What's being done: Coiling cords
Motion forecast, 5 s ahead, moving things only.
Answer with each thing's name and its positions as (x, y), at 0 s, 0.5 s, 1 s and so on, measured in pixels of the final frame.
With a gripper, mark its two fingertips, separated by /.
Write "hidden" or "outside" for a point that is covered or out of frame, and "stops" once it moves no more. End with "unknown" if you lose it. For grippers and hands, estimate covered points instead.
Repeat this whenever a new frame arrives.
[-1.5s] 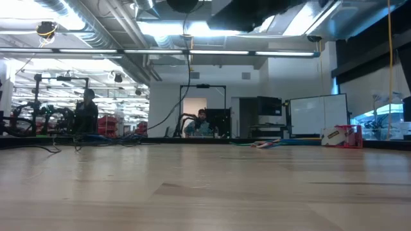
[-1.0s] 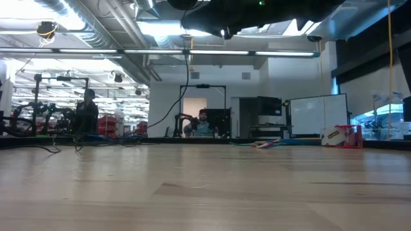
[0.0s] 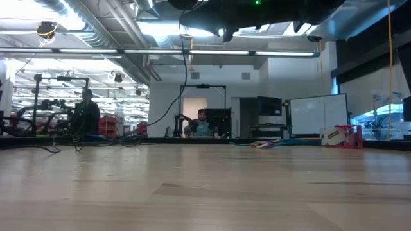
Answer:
black wire spool: (183, 0) (181, 1) (179, 1) (175, 3) (124, 138) (125, 145) (125, 145) (125, 145) (127, 145) (129, 145) (130, 145)
thin black cord: (158, 122) (157, 130) (156, 138) (162, 144) (170, 137) (164, 119) (161, 151) stops
robot's left gripper: outside outside outside outside outside outside (173, 15)/(174, 13) (171, 55)/(173, 55) (143, 118)/(142, 120) (136, 130)/(137, 131) (136, 134)/(139, 136)
robot's right gripper: (181, 21)/(181, 22) (179, 9)/(181, 13) (174, 23)/(174, 24) (179, 51)/(179, 51) (176, 80)/(176, 80) (189, 89)/(193, 88) (219, 122)/(222, 116) (216, 131)/(217, 126) (230, 146)/(224, 141) (234, 146)/(225, 140) (194, 117)/(180, 116)

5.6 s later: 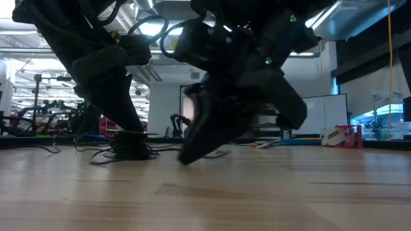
black wire spool: (130, 145) (126, 146) (135, 146) (137, 146) (137, 146) (137, 146) (137, 146) (139, 146) (141, 145) (141, 145) (137, 145)
thin black cord: (161, 150) (158, 149) (153, 145) (153, 145) (153, 145) (152, 145) (151, 145) (149, 144) stops
robot's left gripper: (137, 135)/(140, 136) (132, 136)/(133, 137) (146, 129)/(146, 130) (150, 127)/(148, 129) (154, 116)/(147, 124) (157, 118)/(142, 129) (152, 122)/(145, 127) (152, 122)/(145, 128) (151, 123)/(143, 129) (146, 120)/(139, 125) (141, 121)/(134, 126)
robot's right gripper: (183, 168)/(182, 166) (211, 145)/(210, 144) (167, 126)/(167, 126) (158, 128)/(159, 128) (157, 128)/(157, 128) (156, 128)/(156, 128) (153, 125)/(153, 124) (152, 122)/(152, 122) (147, 113)/(148, 112) (150, 118)/(150, 117) (150, 119)/(150, 119)

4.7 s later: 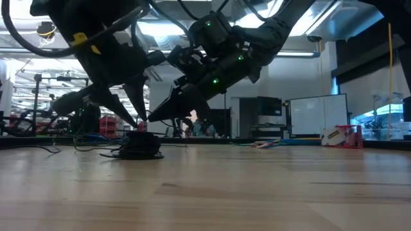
black wire spool: (141, 145) (134, 145) (128, 144) (128, 144) (128, 144) (127, 144) (127, 144) (125, 144) (126, 144) (129, 144) (139, 144)
thin black cord: (148, 144) (148, 143) (148, 142) (148, 142) (147, 143) (145, 144) (135, 144) (117, 142) (134, 132) (134, 137) (135, 140)
robot's left gripper: (146, 120)/(138, 125) (143, 119)/(135, 124) (140, 107)/(136, 112) (147, 108)/(144, 112) (146, 114)/(145, 115) (126, 115)/(126, 116) (110, 122)/(110, 122) (95, 109)/(95, 109) (142, 101)/(142, 101) (149, 133)/(149, 133) (148, 133)/(148, 133)
robot's right gripper: (151, 119)/(151, 119) (149, 119)/(149, 118) (150, 119)/(150, 119) (150, 120)/(150, 119) (150, 120)/(150, 119) (187, 123)/(185, 122) (138, 126)/(139, 124) (140, 134)/(141, 132) (140, 134)/(142, 132) (142, 132)/(144, 130) (167, 118)/(166, 117)

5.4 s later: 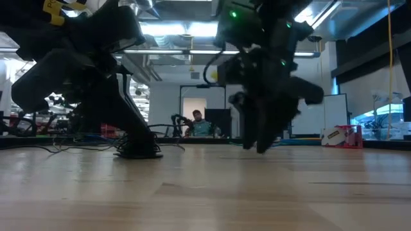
thin black cord: (138, 144) (138, 144) (139, 144) (143, 145) (139, 145) (135, 146) (132, 146) (128, 146) stops
robot's left gripper: (148, 133)/(148, 133) (150, 132)/(150, 133) (150, 132)/(150, 132) (156, 99)/(153, 100) (139, 129)/(138, 133) (143, 127)/(141, 131) (150, 133)/(148, 138) (153, 133)/(150, 138) (154, 105)/(151, 109) (135, 113)/(132, 121) (149, 123)/(142, 133)
robot's right gripper: (258, 150)/(245, 147) (202, 128)/(191, 114) (187, 137)/(186, 134) (189, 136)/(189, 136) (210, 150)/(209, 150) (192, 135)/(192, 134) (160, 132)/(160, 132) (142, 128)/(142, 128) (145, 132)/(145, 132) stops

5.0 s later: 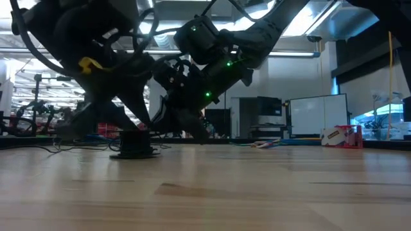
robot's left gripper: (149, 123)/(142, 133) (152, 126)/(148, 130) (148, 130)/(148, 130) (133, 135)/(133, 135) (119, 132)/(119, 132) (123, 122)/(123, 122) (132, 138)/(132, 138) (141, 107)/(141, 107) (143, 114)/(140, 110) (135, 135)/(131, 139) (138, 137)/(136, 139)
robot's right gripper: (146, 134)/(146, 133) (145, 133)/(145, 133) (150, 133)/(150, 132) (172, 123)/(169, 121) (170, 134)/(166, 131) (213, 147)/(209, 145) (206, 145)/(204, 143) (206, 145)/(204, 143) (207, 146)/(205, 144) (212, 151)/(209, 149) (212, 151)/(209, 149)

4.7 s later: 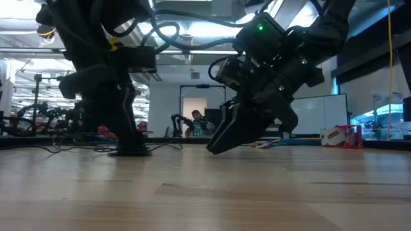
black wire spool: (131, 143) (136, 135) (137, 110) (141, 114) (140, 117) (136, 120) (137, 112) (164, 71) (194, 33) (205, 36) (205, 41)
thin black cord: (131, 146) (134, 146) (142, 145) (148, 145) (148, 145) (152, 145) (158, 145) (161, 145) (165, 147) (164, 147) (166, 143)
robot's left gripper: (135, 138)/(131, 142) (138, 136)/(136, 137) (143, 95)/(143, 95) (143, 101)/(143, 101) (142, 104)/(142, 104) (141, 104)/(141, 104) (133, 103)/(133, 103) (162, 58)/(162, 58) (187, 22)/(187, 22) (197, 28)/(197, 28) (195, 44)/(195, 44)
robot's right gripper: (213, 152)/(210, 150) (212, 148)/(209, 146) (209, 115)/(205, 114) (189, 89)/(187, 88) (179, 113)/(177, 109) (179, 117)/(179, 117) (221, 120)/(221, 120) (217, 123)/(217, 123) (191, 104)/(191, 104) (189, 83)/(190, 83) (191, 63)/(191, 63)

